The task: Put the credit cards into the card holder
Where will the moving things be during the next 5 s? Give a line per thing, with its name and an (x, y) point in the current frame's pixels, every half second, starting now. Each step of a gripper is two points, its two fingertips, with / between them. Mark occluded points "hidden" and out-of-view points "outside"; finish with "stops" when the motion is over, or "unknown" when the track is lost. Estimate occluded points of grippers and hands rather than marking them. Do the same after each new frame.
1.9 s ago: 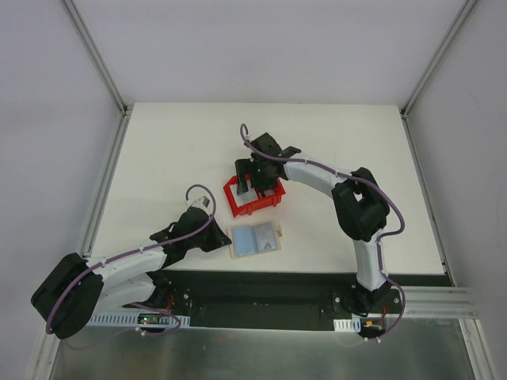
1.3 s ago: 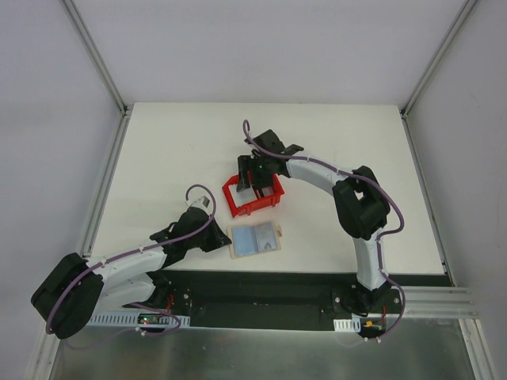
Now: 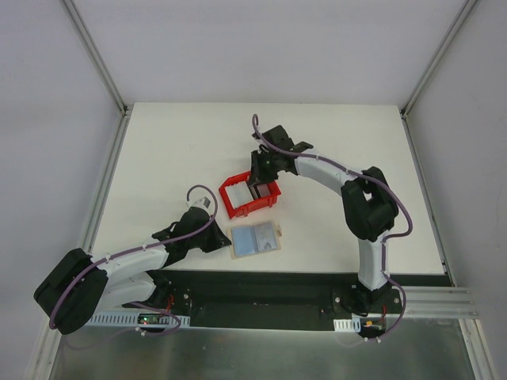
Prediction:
white card with black stripe: (253, 189) (257, 187) (264, 183) (268, 228) (266, 236) (265, 240) (263, 239) (261, 239) (260, 239) (258, 240) (255, 240)
robot's right gripper: (249, 184)/(251, 184) (255, 180)/(255, 180) (265, 177)/(265, 177) (268, 221)/(268, 221) (265, 225)/(265, 225) (263, 233)/(263, 233) (262, 232)/(262, 232) (260, 233)/(260, 233) stops

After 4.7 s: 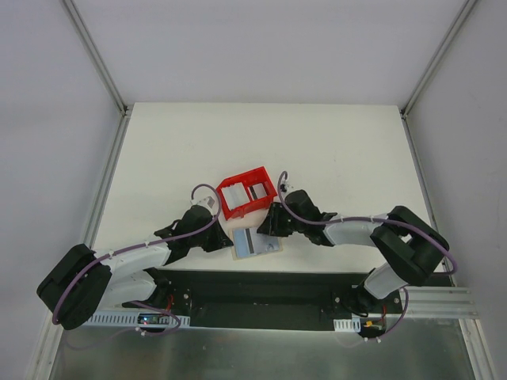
white card with black stripe: (257, 240) (254, 241) (248, 243) stops
robot's right gripper: (258, 230)/(263, 231) (253, 234)/(258, 234) (250, 238)/(253, 238) (251, 238)/(256, 238) (251, 218)/(263, 215) (270, 185)/(286, 183) (268, 188)/(284, 185) (273, 188)/(289, 185) (279, 187)/(295, 184) (281, 185)/(298, 183) (277, 185)/(294, 182)

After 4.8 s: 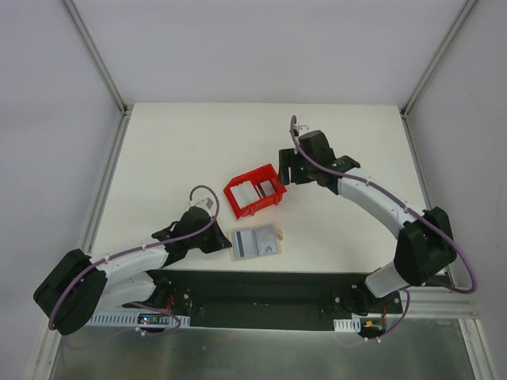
robot's right gripper: (279, 178)/(297, 175) (260, 220)/(276, 215) (242, 239)/(256, 233) (237, 242)/(252, 236) (237, 243)/(253, 236) (241, 242)/(256, 235) (244, 239)/(259, 233) (239, 241)/(255, 234) stops

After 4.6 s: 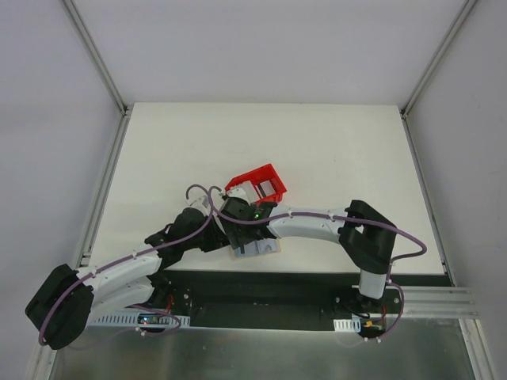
white card with black stripe: (248, 241) (251, 240) (253, 240) (256, 239) (258, 238) (260, 237) hidden hidden hidden hidden hidden
robot's right gripper: (236, 241)/(253, 233) (237, 242)/(254, 234) (240, 242)/(257, 234) (247, 238)/(263, 229) (249, 234)/(265, 226) (257, 230)/(273, 223) (269, 232)/(285, 226) (259, 237)/(272, 232) (258, 222)/(274, 217) (250, 180)/(269, 176) (244, 189)/(262, 186)

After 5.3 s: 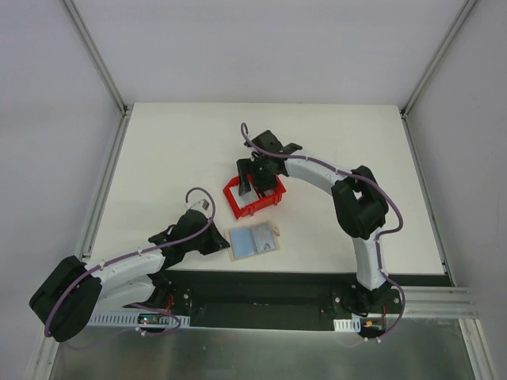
gold card with black stripe: hidden hidden hidden (252, 189) (254, 189) (255, 189) (258, 185) (264, 180) (262, 201) (260, 222) (258, 238)
robot's right gripper: (241, 193)/(258, 191) (244, 190)/(255, 189) (244, 188)/(251, 188) (250, 186)/(251, 186) (254, 190)/(254, 190) (253, 193)/(254, 193) (257, 184)/(257, 184) (266, 180)/(266, 180) (266, 231)/(266, 231) (259, 233)/(259, 233) (258, 236)/(258, 236)

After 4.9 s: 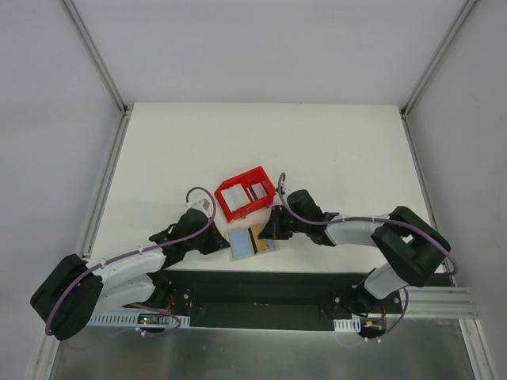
gold card with black stripe: (258, 238) (256, 239) (252, 241) (251, 241) (246, 242) (245, 243) (245, 243) (246, 243) stops
robot's right gripper: (259, 236)/(259, 236) (257, 237)/(257, 237) (253, 238)/(253, 238) (253, 235)/(260, 235) (244, 240)/(250, 239) (244, 243)/(250, 242) (246, 243)/(250, 242) (245, 241)/(256, 237) (238, 244)/(254, 237) stops

